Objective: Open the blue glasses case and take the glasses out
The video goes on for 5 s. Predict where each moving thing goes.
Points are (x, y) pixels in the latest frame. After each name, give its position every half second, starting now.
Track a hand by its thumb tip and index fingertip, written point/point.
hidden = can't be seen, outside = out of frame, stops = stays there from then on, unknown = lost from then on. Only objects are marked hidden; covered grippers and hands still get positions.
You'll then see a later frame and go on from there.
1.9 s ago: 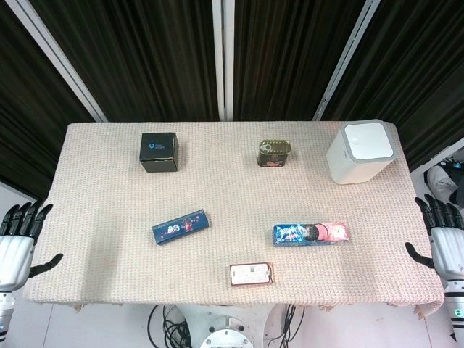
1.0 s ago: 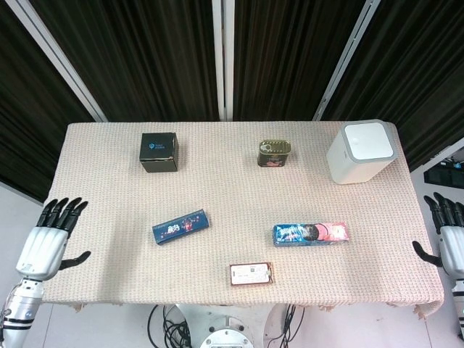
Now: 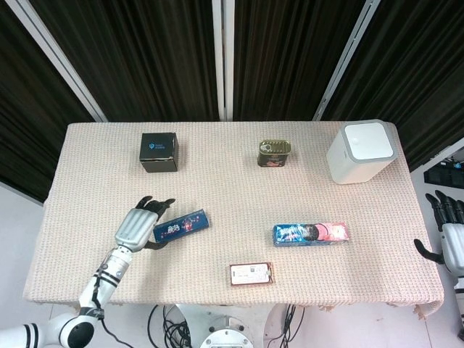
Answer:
blue glasses case: (181, 227) (181, 227) (181, 226) (181, 225) (181, 224) (181, 224) (181, 225) (177, 223) (170, 216) stops
left robot hand: (167, 242)/(175, 200) (170, 241)/(178, 201) (172, 239)/(179, 200) (172, 238)/(179, 203) (171, 237)/(177, 204) (170, 237)/(175, 205) (170, 236)/(173, 206) (164, 234)/(167, 206) (149, 212)/(154, 194) (145, 198)/(148, 173) (146, 239)/(160, 216)

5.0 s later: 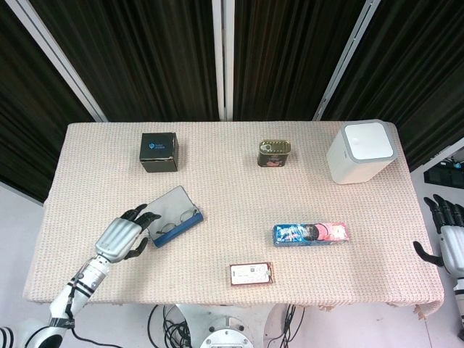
blue glasses case: (170, 216) (170, 217) (169, 224) (172, 231) (173, 234) (170, 235) (163, 239) (157, 246) (158, 254) stops
wire-rimmed glasses: (178, 223) (178, 223) (179, 226) hidden hidden (181, 236) (172, 233) (160, 234) (155, 242) stops
left robot hand: (146, 239)/(160, 216) (153, 250)/(168, 229) (162, 257)/(179, 234) (177, 254)/(201, 224) (191, 241)/(212, 215) (192, 231)/(209, 209) (173, 224)/(187, 199) (151, 227)/(163, 200) (138, 243)/(155, 209) (140, 250)/(159, 213) (160, 243)/(167, 219)

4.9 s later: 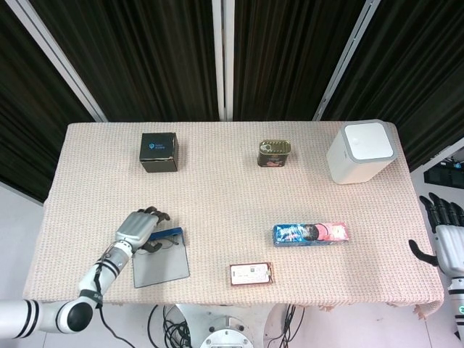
blue glasses case: (160, 257) (160, 257) (160, 256) (157, 255) (156, 247) (160, 233) (158, 230) (158, 225) (158, 222) stops
wire-rimmed glasses: (154, 245) (154, 244) (154, 244) (154, 242) (155, 235) (159, 223) (153, 246) stops
left robot hand: (161, 244)/(169, 219) (156, 240)/(160, 221) (155, 239)/(157, 226) (154, 238)/(155, 228) (155, 230)/(156, 220) (159, 218)/(160, 207) (157, 215)/(158, 205) (157, 211)/(161, 191) (157, 221)/(163, 192) (149, 243)/(155, 218) (148, 254)/(152, 236)

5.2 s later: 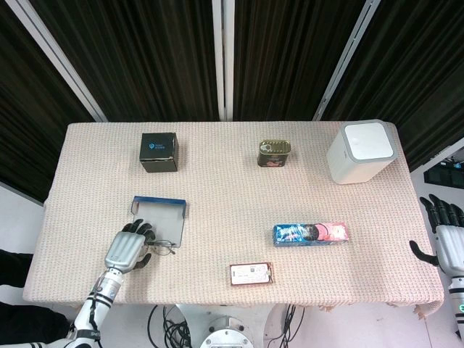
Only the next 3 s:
wire-rimmed glasses: (152, 248) (151, 253) (154, 256) (157, 262) (166, 257) stops
left robot hand: (150, 254)/(153, 240) (149, 255)/(148, 249) (154, 261)/(152, 255) (158, 267)/(156, 261) (160, 270)/(172, 236) (156, 262)/(166, 226) (85, 235)/(73, 191)

